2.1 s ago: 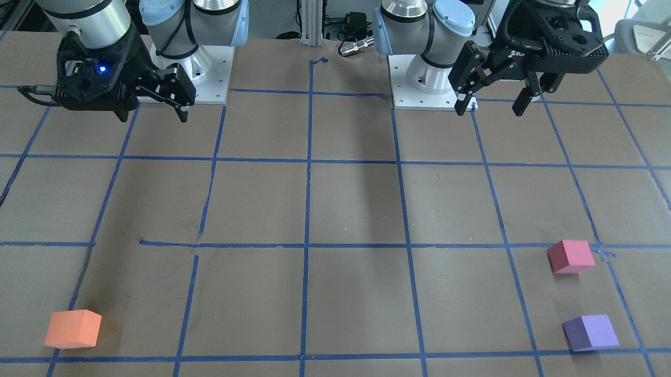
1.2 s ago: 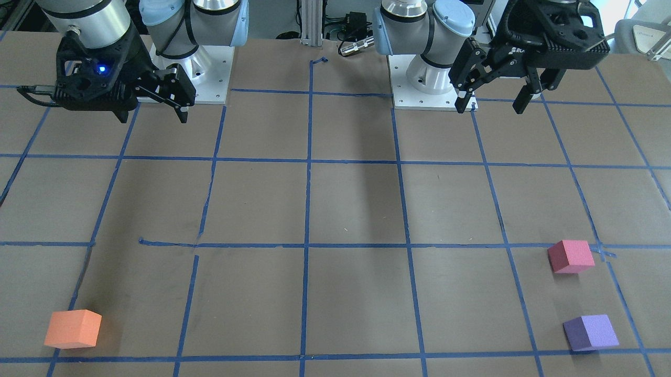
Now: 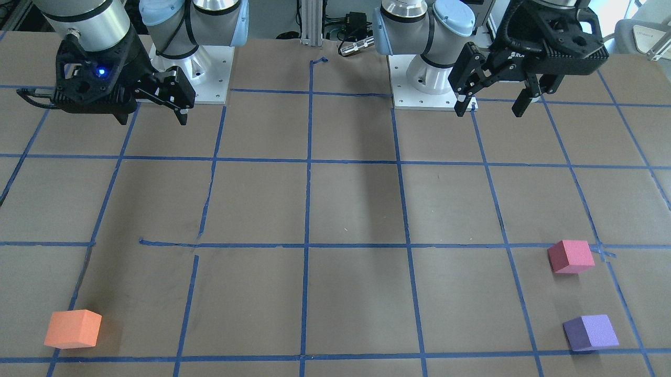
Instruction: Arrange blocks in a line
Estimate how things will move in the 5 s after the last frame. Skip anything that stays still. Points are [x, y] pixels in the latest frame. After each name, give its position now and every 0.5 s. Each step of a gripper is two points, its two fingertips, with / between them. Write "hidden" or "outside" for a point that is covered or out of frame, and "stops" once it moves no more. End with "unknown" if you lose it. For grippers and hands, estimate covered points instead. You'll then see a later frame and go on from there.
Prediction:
orange block: [73, 329] [73, 329] [73, 329] [73, 329] [73, 329] [73, 329] [73, 329] [73, 329] [73, 329] [84, 326] [98, 323]
robot's right gripper: [180, 120]/[126, 121] [181, 120]/[125, 120] [179, 122]/[124, 123] [155, 146]/[99, 145] [109, 201]/[51, 202] [96, 268]/[41, 273] [92, 314]/[40, 320] [92, 323]/[42, 329] [97, 327]/[48, 332] [98, 330]/[54, 335] [89, 332]/[58, 336]

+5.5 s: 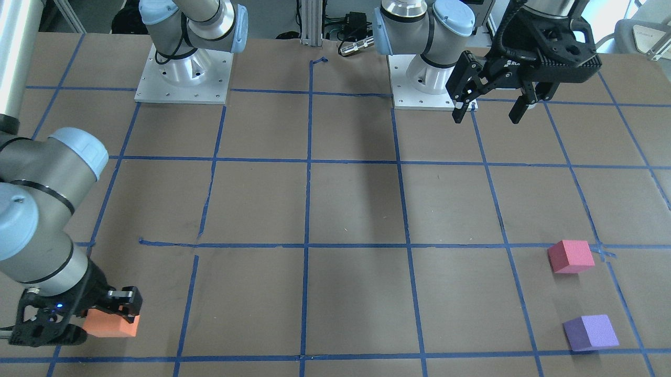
orange block: [111, 320] [191, 310] [267, 301] [285, 304] [304, 308] [322, 311] stops
robot's left gripper: [510, 121]/[458, 121] [510, 121]/[458, 121] [511, 120]/[458, 120] [515, 119]/[462, 119] [512, 126]/[460, 127] [510, 126]/[459, 127] [510, 126]/[458, 126] [511, 128]/[459, 127] [489, 141]/[439, 140] [418, 207]/[370, 207] [376, 267]/[332, 273]
robot's right gripper: [132, 318]/[100, 320] [234, 294]/[205, 293] [301, 294]/[272, 297] [327, 295]/[300, 298] [332, 300]/[306, 304] [336, 301]/[309, 305] [345, 298]/[304, 304] [312, 280]/[265, 284] [218, 222]/[160, 225] [195, 183]/[139, 183] [188, 173]/[133, 172]

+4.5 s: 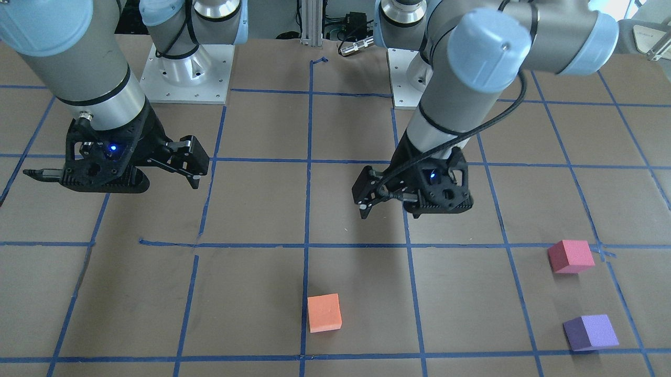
orange block: [324, 312] [324, 312] [324, 312] [325, 315] [327, 319] [329, 323] [329, 323] [329, 323] [329, 323] [365, 322] [437, 322]
robot's left gripper: [414, 211]/[366, 212] [374, 269]/[330, 276] [353, 297]/[311, 305] [348, 309]/[308, 317] [340, 315]/[312, 320] [345, 318]/[311, 322] [343, 319]/[312, 322] [344, 319]/[309, 324] [348, 316]/[306, 322] [348, 319]/[314, 324] [420, 323]/[395, 327]
robot's right gripper: [195, 182]/[138, 182] [187, 173]/[132, 172] [173, 173]/[116, 172] [194, 153]/[141, 154] [198, 142]/[147, 144] [197, 137]/[146, 137] [202, 135]/[151, 136] stops

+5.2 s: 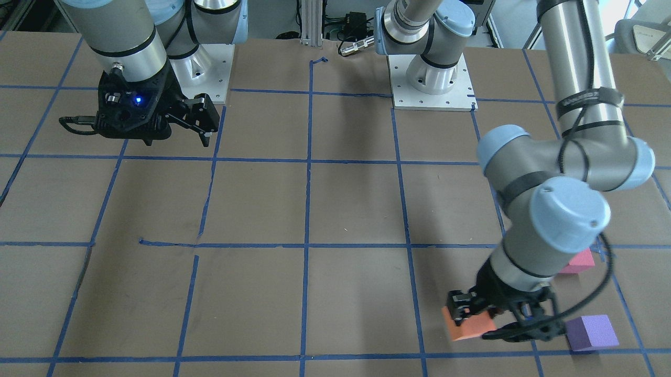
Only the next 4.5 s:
orange block: [469, 322] [545, 308] [615, 296] [606, 289] [597, 285] [589, 286] [580, 287] stops
robot's left gripper: [479, 318]/[454, 322] [614, 300]/[591, 300] [631, 297]/[610, 295] [619, 287]/[600, 286] [600, 290]/[583, 289] [594, 290]/[578, 289] [593, 288]/[577, 288] [604, 289]/[578, 289] [622, 266]/[582, 264] [596, 193]/[550, 192]

